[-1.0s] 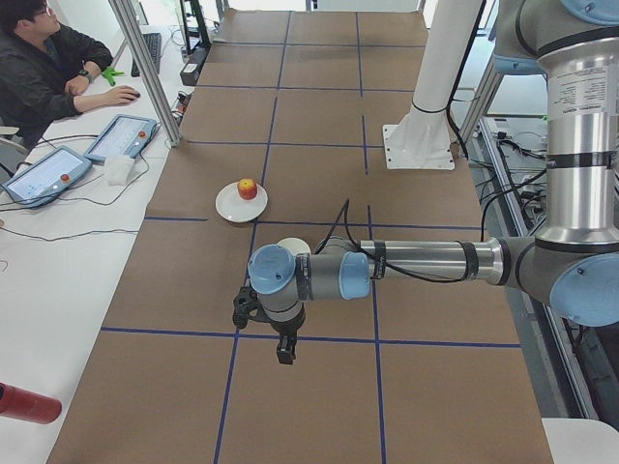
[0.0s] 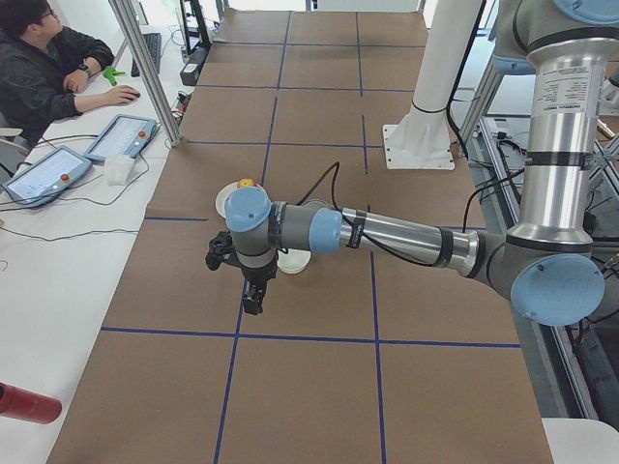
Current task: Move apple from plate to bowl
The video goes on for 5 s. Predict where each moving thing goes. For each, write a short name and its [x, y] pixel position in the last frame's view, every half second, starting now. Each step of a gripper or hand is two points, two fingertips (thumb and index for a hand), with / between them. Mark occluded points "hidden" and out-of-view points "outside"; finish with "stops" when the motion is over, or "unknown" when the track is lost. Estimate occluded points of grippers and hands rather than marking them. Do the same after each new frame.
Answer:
red-yellow apple: [248, 189] [248, 189] [248, 189] [248, 189] [248, 189] [248, 189] [248, 189] [246, 185] [247, 184] [265, 210] [284, 236]
robot gripper: [251, 313]/[255, 308] [248, 273]/[251, 267] [245, 233]/[247, 227] [242, 193]/[243, 186] [242, 192]/[243, 183] [242, 195]/[244, 186] [245, 200]/[247, 190] [244, 196]/[246, 186] [245, 195]/[247, 185] [265, 221]/[266, 210] [285, 247]/[285, 236]
hand on the left: [68, 79]/[66, 88] [91, 65]/[94, 70] [113, 50]/[121, 52] [136, 35]/[149, 34] [141, 36]/[155, 35] stops

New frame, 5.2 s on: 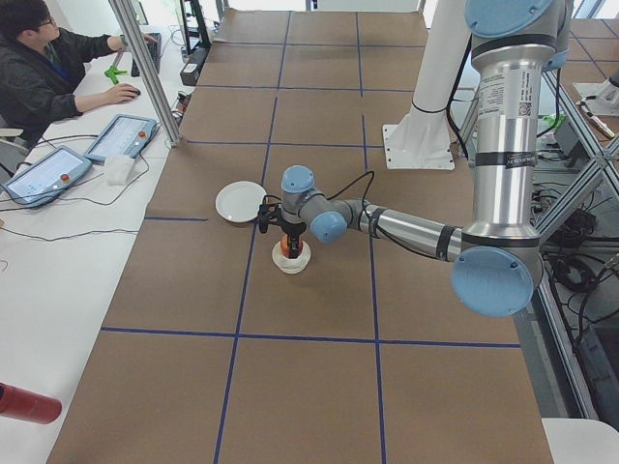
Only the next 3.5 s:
robot gripper: [293, 258]/[293, 246] [278, 258]/[279, 248] [262, 257]/[266, 249] [264, 277]/[267, 269] [284, 318]/[286, 311] [303, 359]/[305, 352] stops
hand on the left: [142, 41]/[156, 40] [142, 41]/[156, 40] [142, 41]/[156, 40] [142, 41]/[157, 41] [142, 41]/[157, 41] [142, 42]/[157, 42] [132, 40]/[142, 41] [120, 38]/[126, 40]
hand on the right: [131, 86]/[140, 92] [131, 86]/[140, 92] [131, 87]/[140, 93] [131, 87]/[140, 93] [131, 87]/[140, 93] [131, 87]/[140, 93] [124, 79]/[134, 83] [117, 71]/[127, 73]

